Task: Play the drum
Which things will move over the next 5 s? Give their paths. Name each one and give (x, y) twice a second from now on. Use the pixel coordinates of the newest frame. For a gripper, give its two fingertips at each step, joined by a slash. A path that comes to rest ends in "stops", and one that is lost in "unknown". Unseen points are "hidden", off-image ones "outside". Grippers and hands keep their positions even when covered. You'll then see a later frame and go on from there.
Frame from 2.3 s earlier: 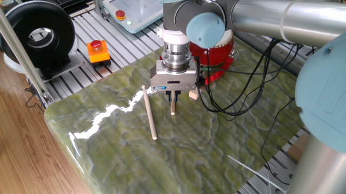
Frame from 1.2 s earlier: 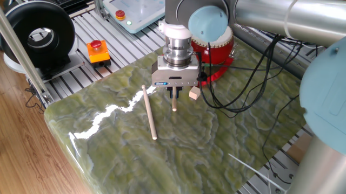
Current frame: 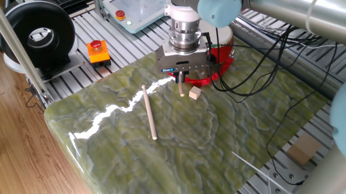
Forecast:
wooden drumstick: (178, 69) (175, 68) (169, 68) (163, 70) (160, 71) (156, 71) (161, 63) (166, 53) (184, 45) (204, 38) (201, 37)
gripper: (180, 82)/(182, 82) (178, 80)/(180, 80) (174, 80)/(176, 79) (170, 80)/(172, 80) (168, 80)/(169, 79) (168, 79)/(170, 78) (167, 79)/(168, 77) (175, 62)/(176, 61) (201, 48)/(202, 47) (211, 48)/(213, 47) (206, 48)/(208, 48)

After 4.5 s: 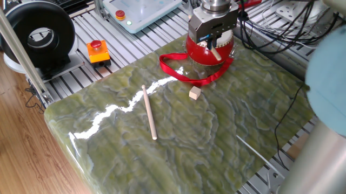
wooden drumstick: (204, 38) (201, 37) (198, 37) (198, 37) (197, 38) (190, 39) (185, 39) (191, 34) (203, 26) (201, 25) (199, 26)
gripper: (211, 48)/(213, 47) (206, 48)/(208, 48) (202, 47)/(204, 47) (203, 48)/(205, 47) (204, 48)/(206, 48) (200, 47)/(202, 47) (191, 50)/(193, 49) (199, 44)/(201, 43) (209, 36)/(211, 35) (208, 35)/(210, 35) (201, 37)/(203, 36)

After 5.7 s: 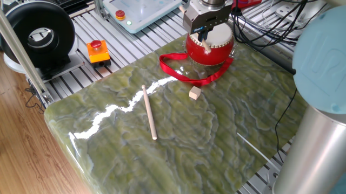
wooden drumstick: (195, 29) (198, 32) (200, 34) (201, 35) (201, 35) (200, 34) (199, 33) (199, 31) (199, 24) (205, 12) (213, 23)
gripper: (201, 40)/(203, 39) (202, 41)/(204, 41) (208, 44)/(209, 44) (208, 45)/(210, 44) (208, 44)/(210, 44) (207, 43)/(209, 43) (205, 43)/(207, 42) (206, 42)/(207, 41) (205, 32)/(207, 32) (209, 19)/(211, 18) (217, 29)/(219, 29)

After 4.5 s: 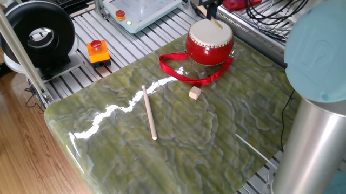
wooden drumstick: (205, 12) (213, 23) (221, 31) (225, 33) (225, 31) (223, 31) (222, 32) (225, 33) (228, 33) (231, 32) (233, 30)
gripper: (210, 19)/(212, 18) (218, 30)/(220, 29) (230, 37)/(231, 37) (232, 36)/(234, 36) (232, 36)/(234, 35) (232, 37)/(234, 37) (229, 34)/(231, 34) (237, 34)/(238, 34) (239, 35)/(241, 35) (241, 35)/(242, 34) (241, 32)/(243, 32)

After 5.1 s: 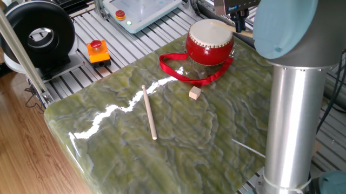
wooden drumstick: (233, 29) (220, 33) (225, 34) (230, 34) (232, 34) (233, 33) (230, 33) (230, 31) (232, 29) (230, 32) (227, 36)
gripper: (241, 32)/(242, 32) (230, 36)/(232, 36) (231, 36)/(233, 36) (242, 35)/(244, 35) (245, 35)/(247, 35) (248, 34)/(249, 34) (242, 36)/(244, 35) (237, 37)/(239, 37) (243, 31)/(245, 30) (239, 34)/(241, 33) (238, 38)/(240, 38)

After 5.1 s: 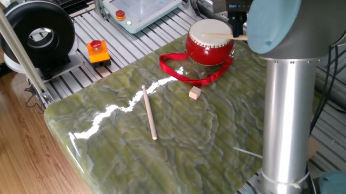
wooden drumstick: (227, 37) (233, 33) (240, 27) (239, 26) (236, 30) (233, 34) (232, 33) (233, 30) (234, 26) (229, 30) (224, 33)
gripper: (240, 38)/(241, 38) (251, 33)/(252, 32) (252, 28)/(254, 27) (248, 29)/(250, 28) (246, 33)/(248, 33) (248, 36)/(249, 35) (250, 30)/(251, 29) (246, 29)/(248, 29) (245, 28)/(247, 27) (236, 34)/(237, 34) (234, 38)/(236, 37)

